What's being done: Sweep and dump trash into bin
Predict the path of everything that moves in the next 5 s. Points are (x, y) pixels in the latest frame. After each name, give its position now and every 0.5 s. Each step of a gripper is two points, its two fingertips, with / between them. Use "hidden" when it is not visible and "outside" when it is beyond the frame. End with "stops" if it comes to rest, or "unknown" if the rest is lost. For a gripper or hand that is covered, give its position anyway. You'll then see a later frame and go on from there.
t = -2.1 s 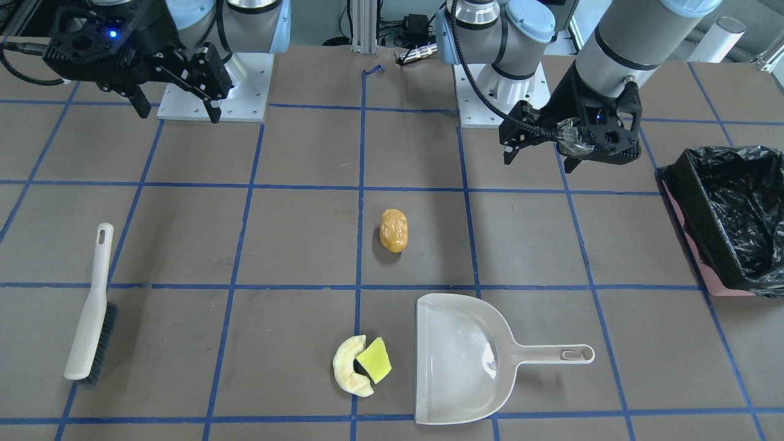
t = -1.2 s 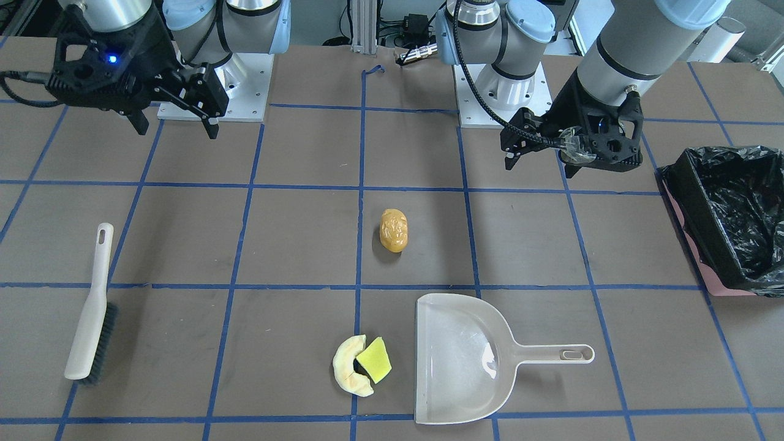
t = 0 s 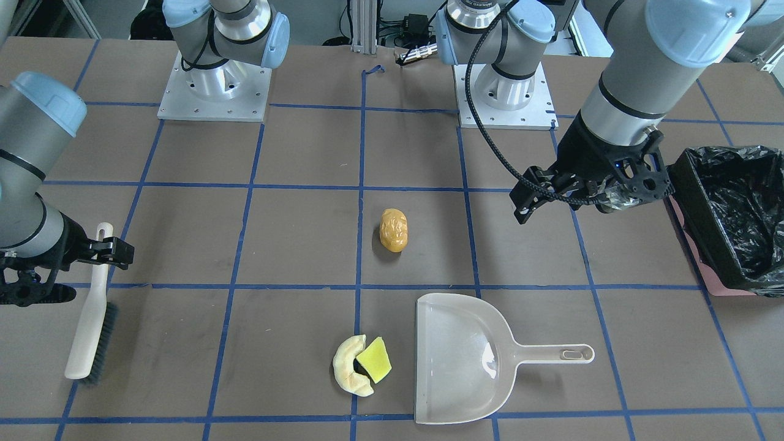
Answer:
white hand brush: (92, 312) (92, 312) (92, 312) (97, 314) (107, 318) (117, 321) (156, 325) (232, 330) (254, 332) (259, 334) (261, 334)
robot's left gripper: (568, 207)/(519, 219) (568, 221)/(536, 252) (561, 246)/(549, 291) (555, 288)/(552, 337) (553, 325)/(553, 376) (547, 334)/(546, 385) (551, 337)/(550, 388) (546, 352)/(545, 380) (545, 357)/(545, 375) stops
robot's right gripper: (124, 264)/(69, 265) (128, 248)/(80, 250) (123, 243)/(81, 245) (115, 244)/(95, 245) (109, 245)/(94, 245) (105, 242)/(88, 242) (186, 242)/(170, 240) (258, 248)/(243, 246) (276, 252)/(262, 251) stops

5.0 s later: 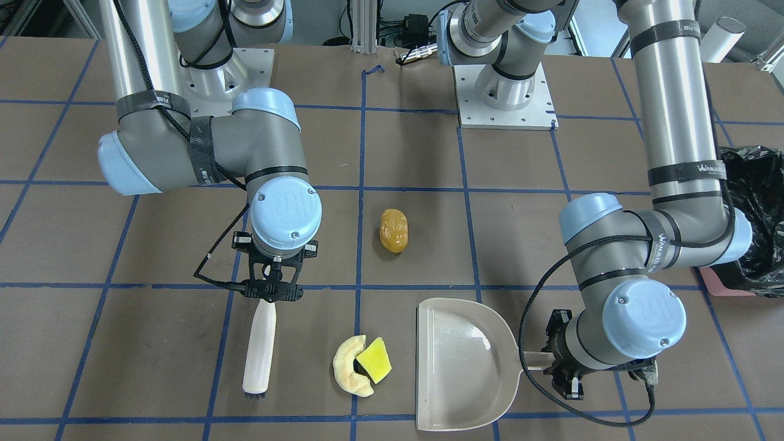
white hand brush: (261, 334) (287, 338) (314, 342) (322, 343) (328, 343) (359, 343) (389, 344) (416, 344) (394, 341) (371, 338) (336, 299)
white dustpan: (478, 364) (477, 361) (476, 358) (474, 358) (473, 358) (474, 362) (475, 365) (475, 369) (475, 366) (474, 363) (472, 347)
pale curved fruit slice: (348, 366) (348, 366) (348, 366) (349, 366) (354, 367) (385, 370) (417, 374) (446, 377) (447, 376) (449, 374) (448, 360)
yellow sponge piece: (375, 359) (375, 359) (375, 359) (375, 359) (379, 360) (413, 369) (448, 378) (480, 387) (482, 386) (483, 385) (481, 371)
robot's right gripper: (280, 253)/(266, 252) (300, 257)/(286, 255) (330, 265)/(317, 263) (337, 266)/(324, 264) (342, 265)/(329, 263) (364, 265)/(351, 263) (398, 270)/(385, 267) (434, 273)/(422, 271) (439, 272)/(427, 271) (396, 260)/(382, 259) (334, 229)/(320, 228)

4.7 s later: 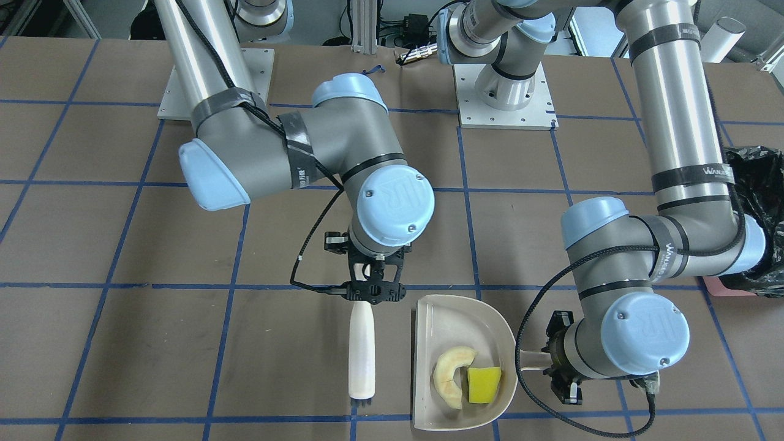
white hand brush: (361, 337) (317, 271) (299, 231) (297, 209) (298, 209) (300, 210) (301, 214) (308, 220) (328, 223) (350, 223) (374, 221)
white dustpan: (474, 361) (470, 336) (469, 312) (472, 290) (472, 276) (472, 261) (471, 253) stops
pale curved fruit slice: (450, 374) (446, 350) (446, 327) (449, 305) (450, 289) (450, 274) (449, 265) stops
yellow sponge piece: (484, 385) (479, 361) (479, 338) (480, 315) (480, 299) (479, 283) (478, 274) stops
robot's left gripper: (546, 352)/(548, 371) (542, 334)/(542, 352) (539, 311)/(538, 328) (541, 291)/(540, 307) (542, 268)/(541, 284) (536, 251)/(536, 266) (534, 249)/(534, 264) stops
robot's right gripper: (368, 251)/(354, 250) (318, 202)/(303, 202) (303, 148)/(290, 148) (302, 143)/(289, 143) (302, 143)/(289, 143) (303, 144)/(290, 144) (304, 146)/(291, 146) (313, 161)/(301, 160) (347, 169)/(335, 165) (385, 162)/(374, 158) (404, 169)/(394, 165)

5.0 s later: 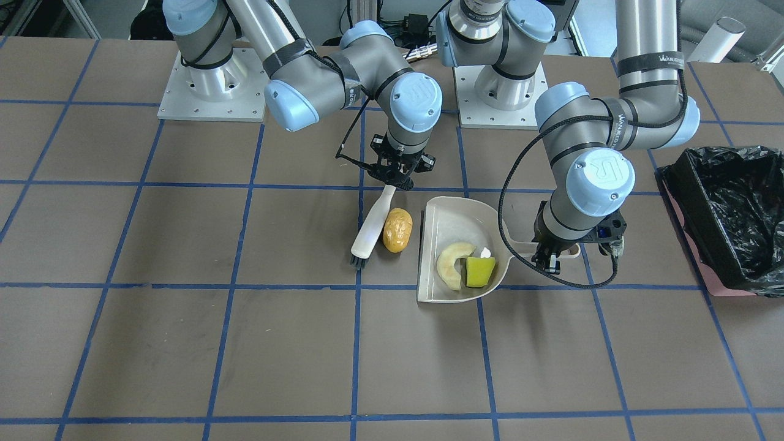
white hand brush: (374, 221) (400, 228) (432, 236) (432, 234) (420, 230) (374, 225) (271, 235) (181, 245) (126, 278) (86, 312) (78, 316)
white dustpan: (473, 250) (473, 250) (473, 251) (473, 252) (472, 253) (466, 257) (478, 266) (522, 256) (575, 233) (629, 208) (674, 182)
pale curved fruit slice: (451, 263) (451, 263) (468, 266) (466, 266) (458, 266) (450, 270) (463, 280) (506, 272) (558, 250) (611, 225) (658, 200)
yellow sponge piece: (480, 272) (480, 272) (485, 275) (484, 275) (481, 275) (473, 278) (487, 287) (532, 282) (585, 261) (638, 236) (684, 209)
orange-brown potato: (397, 230) (421, 249) (454, 257) (472, 264) (483, 270) (478, 273) (497, 283) (546, 277) (601, 255) (656, 230) (702, 203)
robot's left gripper: (535, 245)/(535, 260) (535, 245)/(536, 260) (536, 246)/(536, 261) (537, 246)/(537, 261) (536, 247)/(537, 262) (528, 250)/(530, 266) (541, 258)/(544, 274) (589, 254)/(593, 271) (651, 239)/(654, 256) (700, 215)/(702, 231) (745, 190)/(747, 206)
robot's right gripper: (404, 169)/(393, 165) (423, 176)/(412, 173) (446, 185)/(435, 183) (445, 183)/(434, 182) (428, 171)/(417, 170) (380, 161)/(367, 160) (287, 165)/(274, 164) (200, 171)/(185, 170) (148, 199)/(133, 199) (108, 241)/(92, 241) (100, 245)/(84, 245)

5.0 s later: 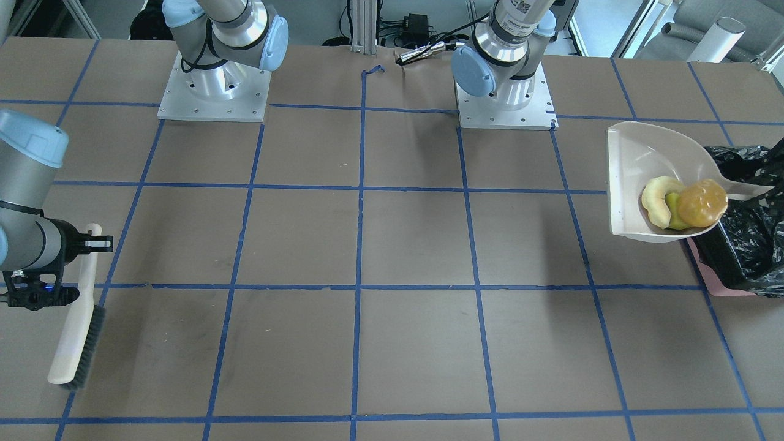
white dustpan: (674, 183) (707, 172) (741, 161) (775, 150) (778, 169) (779, 189) (780, 205) (780, 204) (780, 206) (780, 220) (779, 226)
pale curved fruit slice: (658, 200) (694, 188) (729, 176) (765, 164) hidden hidden hidden hidden hidden hidden hidden
yellow sponge piece: (684, 209) (716, 196) (749, 183) (781, 170) hidden hidden hidden hidden hidden hidden hidden
orange-brown potato: (702, 203) hidden hidden hidden hidden hidden hidden hidden (708, 183) (714, 217) (714, 217)
robot's left gripper: (744, 191)/(746, 206) outside outside outside outside outside outside outside outside stops
robot's right gripper: (100, 245)/(84, 245) (104, 244)/(89, 244) (104, 248)/(89, 248) (107, 248)/(84, 248) (108, 247)/(62, 246) (86, 212)/(25, 207) (106, 156)/(40, 150) (157, 119)/(91, 113) (202, 107)/(137, 101) (223, 105)/(160, 104) (211, 115)/(144, 111)

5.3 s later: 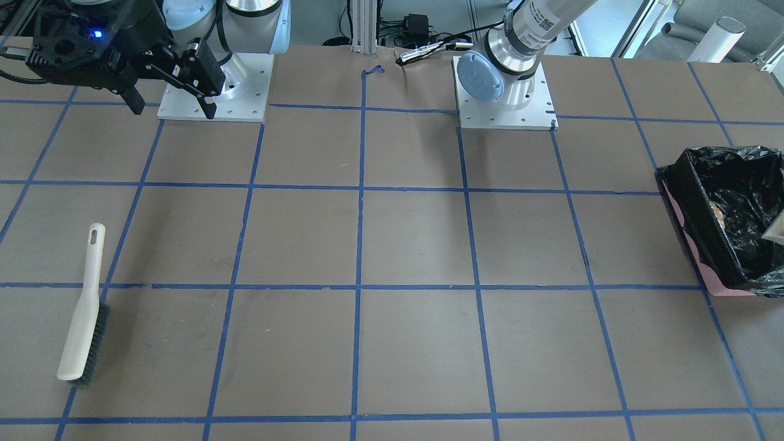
robot's right gripper: (211, 115)/(144, 111) (207, 140)/(139, 136) (206, 153)/(137, 149) stops

